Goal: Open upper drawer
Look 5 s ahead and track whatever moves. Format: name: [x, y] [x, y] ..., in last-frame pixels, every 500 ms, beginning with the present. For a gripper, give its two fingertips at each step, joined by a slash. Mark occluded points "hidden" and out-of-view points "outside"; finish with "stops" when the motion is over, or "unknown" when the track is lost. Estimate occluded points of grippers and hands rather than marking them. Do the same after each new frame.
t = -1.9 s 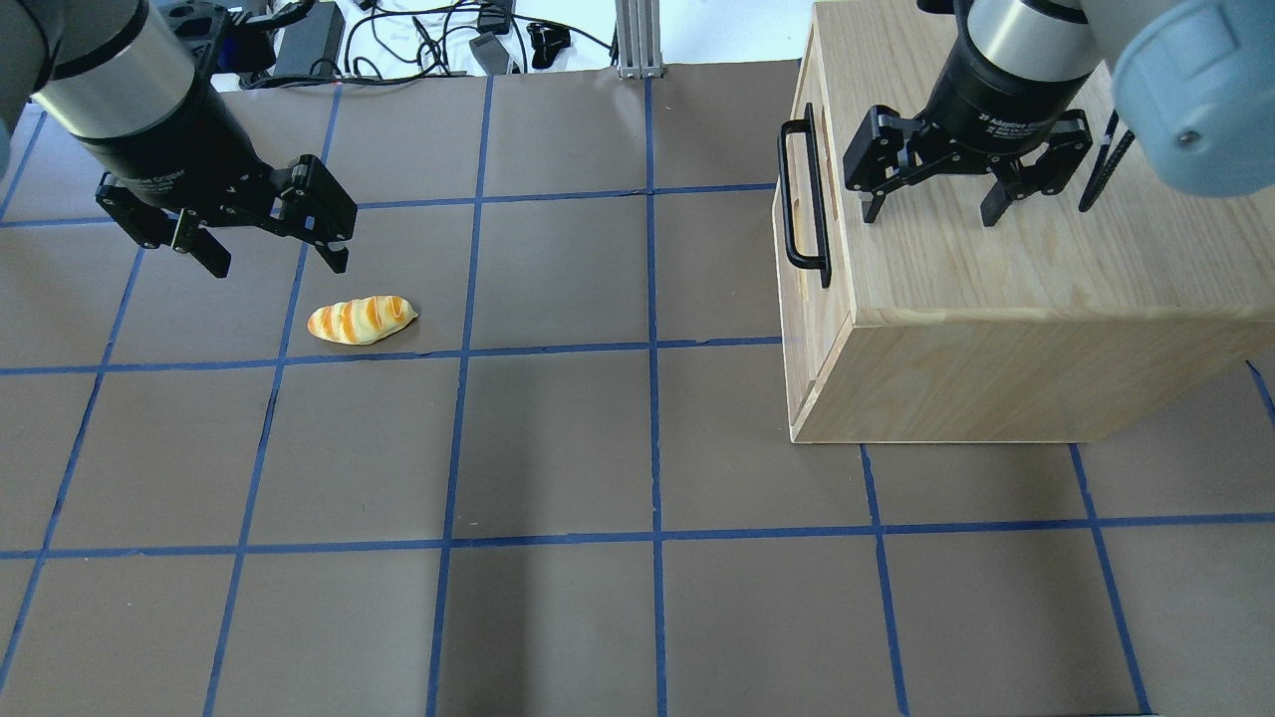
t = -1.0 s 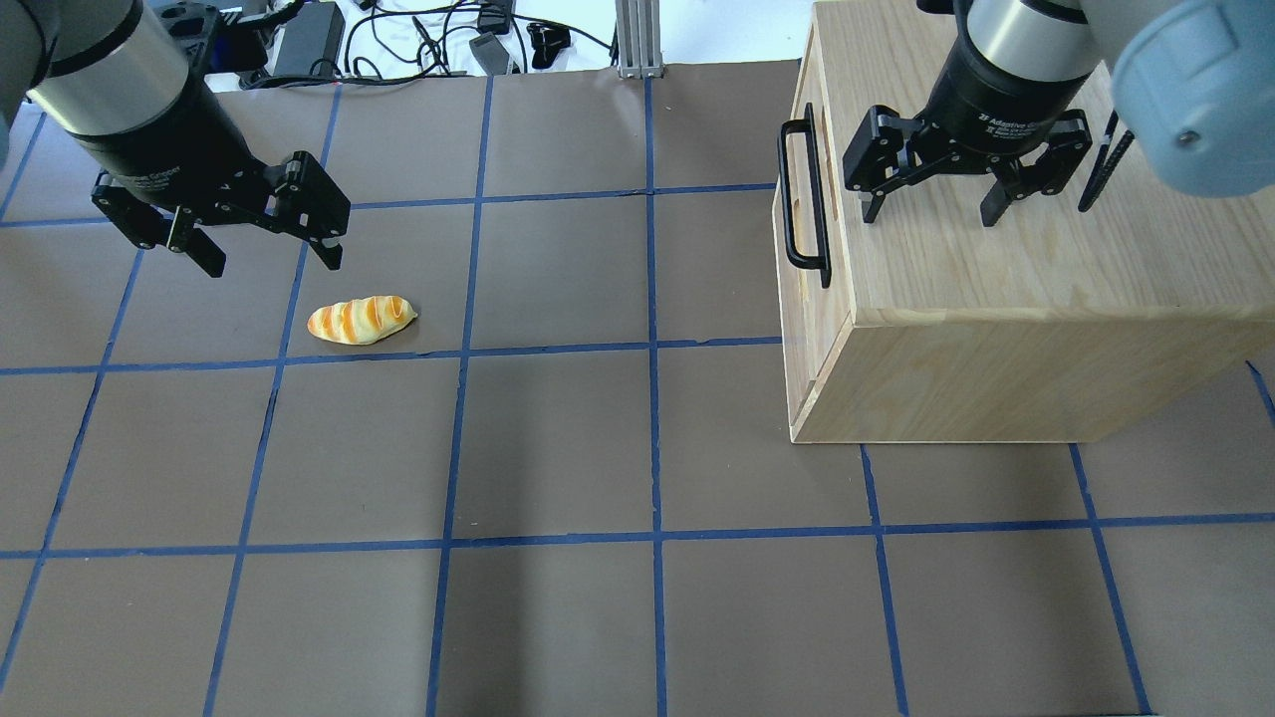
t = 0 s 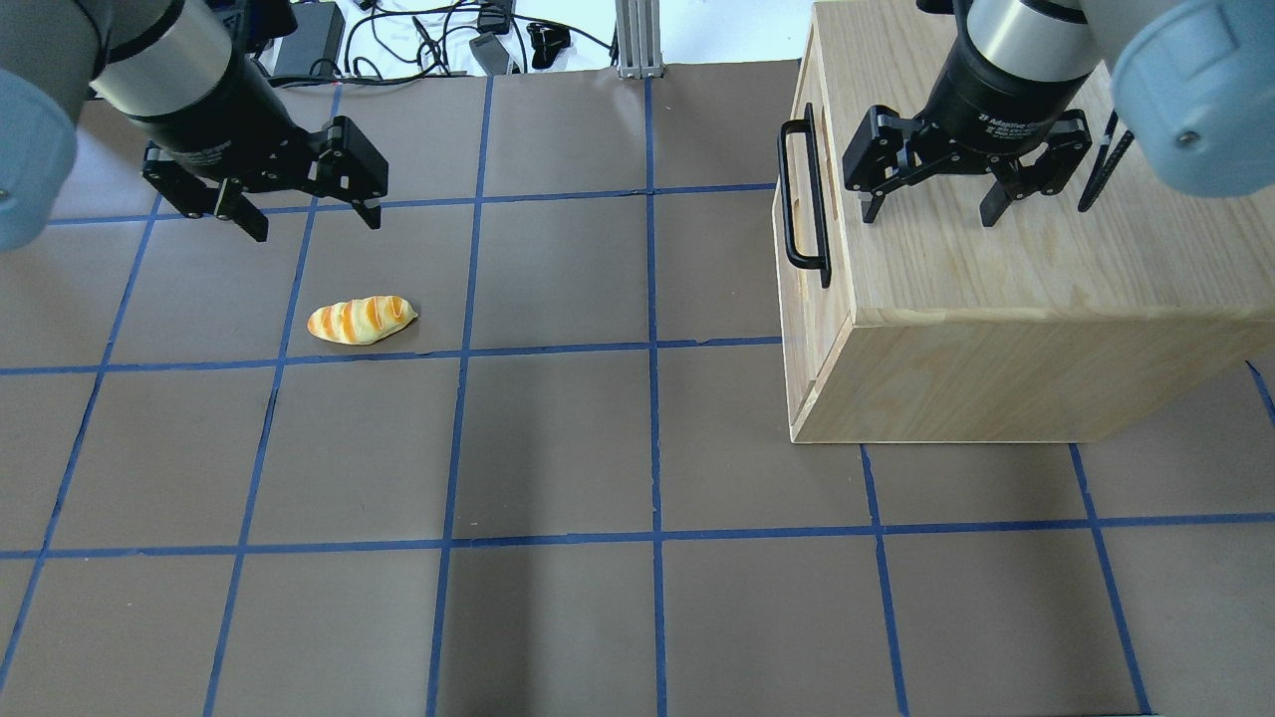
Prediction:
robot's left gripper: [267, 233]/[371, 222] [387, 211]/[484, 196] [528, 214]/[619, 188] [612, 213]/[699, 173] [669, 208]/[753, 165] [685, 219]/[767, 178] [701, 222]/[782, 186] [706, 219]/[787, 185] [711, 222]/[793, 189] [727, 214]/[811, 178] [725, 221]/[807, 187]

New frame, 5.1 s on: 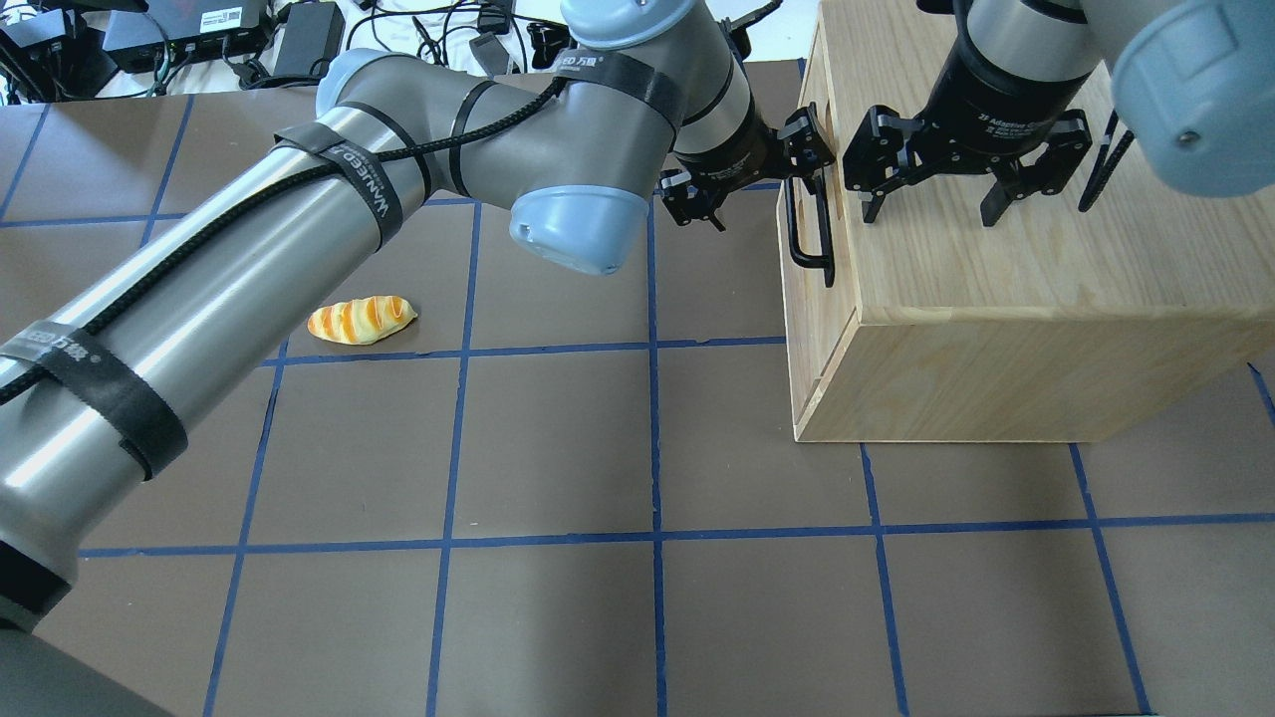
wooden drawer with black handle: [825, 195] [825, 195] [822, 196] [814, 197] [805, 198] [794, 200] [782, 201] [771, 201] [762, 201] stops
robot's left gripper: [725, 222]/[807, 188] [723, 224]/[805, 191] [714, 223]/[795, 193] [689, 215]/[770, 190] [674, 214]/[756, 189] [650, 219]/[732, 194] [623, 215]/[705, 189] [594, 210]/[675, 186] [577, 209]/[660, 185] [555, 203]/[638, 179] [535, 202]/[620, 180]

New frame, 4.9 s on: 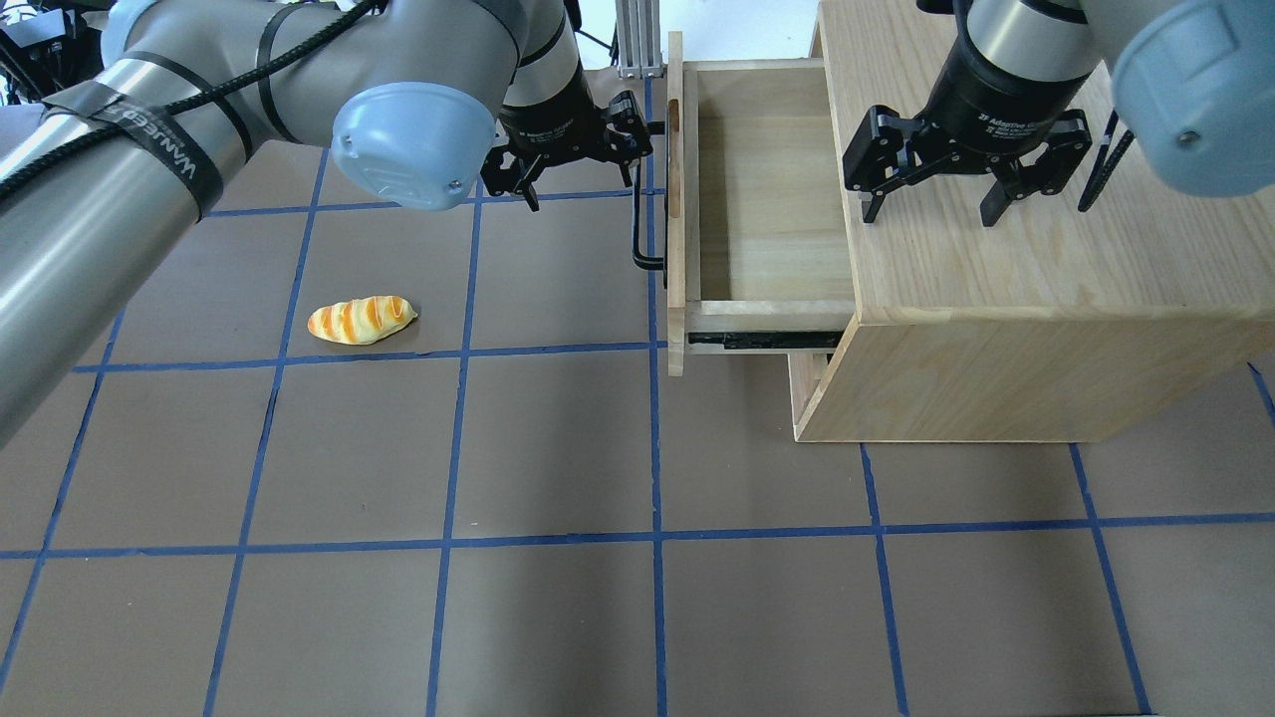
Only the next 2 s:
robot's left gripper: [538, 202]/[622, 179] [525, 199]/[611, 178] [432, 169]/[526, 163] [306, 176]/[410, 171] [228, 186]/[334, 185]

